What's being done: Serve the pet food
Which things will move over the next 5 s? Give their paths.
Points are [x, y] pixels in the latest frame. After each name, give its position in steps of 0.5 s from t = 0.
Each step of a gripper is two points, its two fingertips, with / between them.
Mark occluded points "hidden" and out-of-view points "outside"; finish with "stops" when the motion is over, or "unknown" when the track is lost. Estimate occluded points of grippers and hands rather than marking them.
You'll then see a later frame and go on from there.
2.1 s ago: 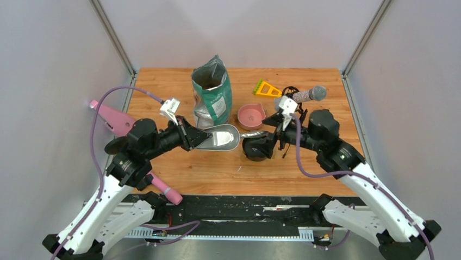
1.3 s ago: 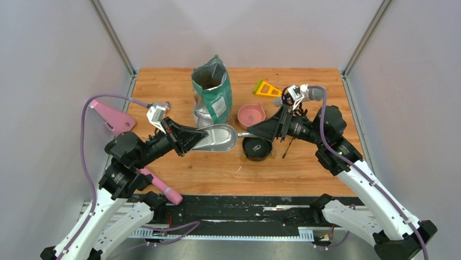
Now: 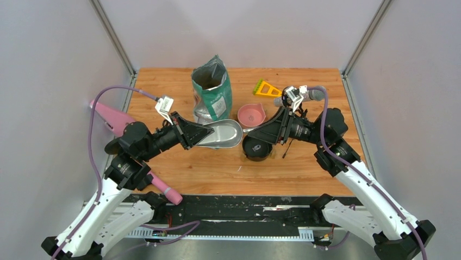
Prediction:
metal scoop: [228, 134] [228, 131] [233, 133] [240, 140] [245, 146] [244, 149] [243, 149] [243, 145] [258, 126] [273, 122] [267, 132]
green pet food bag: [212, 101] [212, 101] [212, 101] [212, 102] [212, 103] [211, 104] [207, 105] [189, 97] [203, 106] [224, 117] [226, 122]
robot's left gripper: [213, 127]/[213, 128] [213, 125]/[215, 126] [189, 115]/[204, 119] [181, 73]/[204, 70] [185, 65]/[209, 69] [199, 69]/[205, 72] [187, 66]/[187, 66] [178, 56]/[178, 56] [209, 70]/[209, 70] [243, 89]/[243, 89] [257, 107]/[257, 107]
robot's right gripper: [248, 133]/[248, 131] [249, 130]/[249, 129] [254, 133]/[256, 132] [265, 143]/[267, 141] [262, 146]/[265, 144] [259, 149]/[262, 148] [258, 148]/[261, 147] [259, 146]/[261, 145] [272, 131]/[275, 130] [291, 129]/[294, 129] [283, 133]/[286, 134]

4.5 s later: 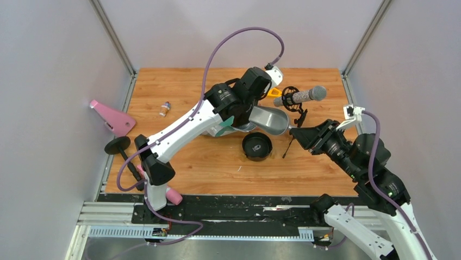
metal scoop: [274, 122] [267, 132] [264, 137] hidden hidden hidden hidden hidden [242, 119] [244, 118] [246, 117]
green pet food bag: [225, 118] [226, 122] [228, 124] [225, 121] [220, 119] [218, 120] [217, 119] [217, 118] [217, 116] stops
robot's left gripper: [244, 90]/[244, 90] [257, 108]/[257, 108] [261, 114]/[261, 114] [255, 105]/[255, 105] [245, 107]/[245, 107] [249, 114]/[249, 114] [240, 102]/[240, 102] [240, 100]/[240, 100] [236, 95]/[236, 95] [231, 92]/[231, 92] [229, 91]/[229, 91]
robot's right gripper: [291, 129]/[294, 130] [282, 132]/[286, 134] [274, 135]/[278, 137] [254, 132]/[258, 134] [238, 126]/[241, 128] [236, 131]/[239, 133] [253, 127]/[254, 129] [257, 130]/[259, 132] [256, 124]/[258, 126] stops

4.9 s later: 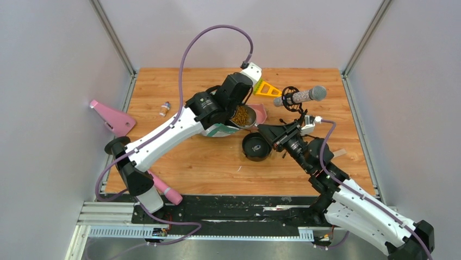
metal scoop: [245, 117] [248, 118] [252, 119] [255, 124] [257, 129] [265, 131] [271, 138] [273, 146] [274, 152] stops
robot's left gripper: [230, 91]/[230, 91] [226, 87]/[226, 87] [225, 88]/[225, 88] [224, 87]/[224, 87] [223, 86]/[223, 86] [221, 84]/[221, 84] [222, 84]/[222, 84] [222, 84]/[222, 84] [222, 86]/[222, 86] stops
robot's right gripper: [259, 125]/[259, 127] [261, 122]/[262, 125] [268, 128]/[269, 130] [272, 133]/[273, 135] [273, 139]/[274, 141] [283, 143]/[283, 144] [289, 149]/[289, 151] [290, 156]/[290, 159] [288, 160]/[289, 163] [285, 161]/[287, 164] [285, 157]/[288, 161]

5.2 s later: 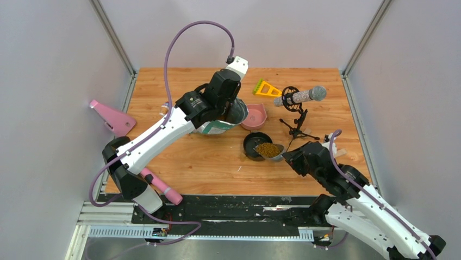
metal scoop: [272, 152] [272, 150] [272, 149] [272, 147] [271, 146] [270, 144] [271, 145] [273, 141] [273, 123] [249, 118] [246, 121]
green pet food bag: [216, 113] [218, 114] [218, 114] [218, 114] [218, 114] [218, 114] [218, 114] [218, 114] [218, 114] [218, 116] [225, 119]
robot's left gripper: [224, 88]/[224, 88] [224, 90]/[224, 90] [224, 90]/[224, 90] [224, 90]/[224, 90] [223, 90]/[223, 90] [223, 90]/[223, 90] [223, 90]/[223, 90] [223, 90]/[223, 90] [226, 91]/[226, 91] [231, 93]/[231, 93] [242, 102]/[242, 102]
robot's right gripper: [284, 155]/[287, 158] [281, 152]/[285, 155] [280, 149]/[284, 152] [280, 146]/[284, 148] [277, 144]/[281, 146] [274, 142]/[278, 144] [278, 144]/[283, 145] [279, 141]/[284, 141] [291, 129]/[294, 130] [264, 119]/[268, 120] [245, 123]/[249, 124]

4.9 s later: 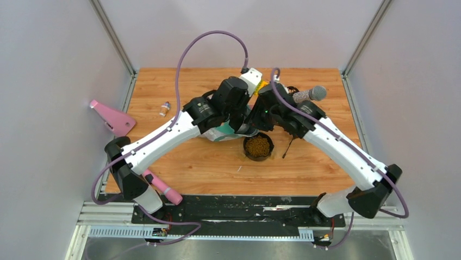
metal scoop: [246, 121] hidden [241, 121] [244, 120] [249, 120] [253, 125] [255, 127] [258, 131] [271, 134] [274, 141] [277, 147]
robot's right gripper: [247, 121]/[251, 123] [239, 123]/[243, 125] [240, 123]/[243, 125] [254, 124]/[256, 126] [262, 127]/[264, 129] [269, 133]/[269, 135] [270, 135]/[270, 137] [276, 140]/[276, 142] [290, 146]/[291, 148] [292, 150]/[293, 152] [290, 153]/[293, 156]

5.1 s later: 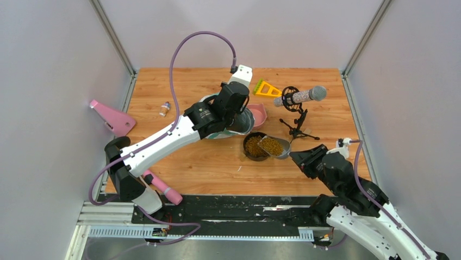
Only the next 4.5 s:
metal scoop: [277, 148] [278, 153] [276, 153] [275, 151] [275, 149] [272, 146] [271, 140] [273, 134] [264, 126] [250, 118]
robot's right gripper: [291, 154]/[293, 157] [290, 157]/[293, 160] [287, 155]/[291, 158] [285, 152]/[289, 154] [284, 149]/[288, 152] [277, 144]/[282, 145] [278, 141]/[283, 142] [287, 136]/[292, 137] [282, 133]/[285, 134] [254, 115]/[259, 116]

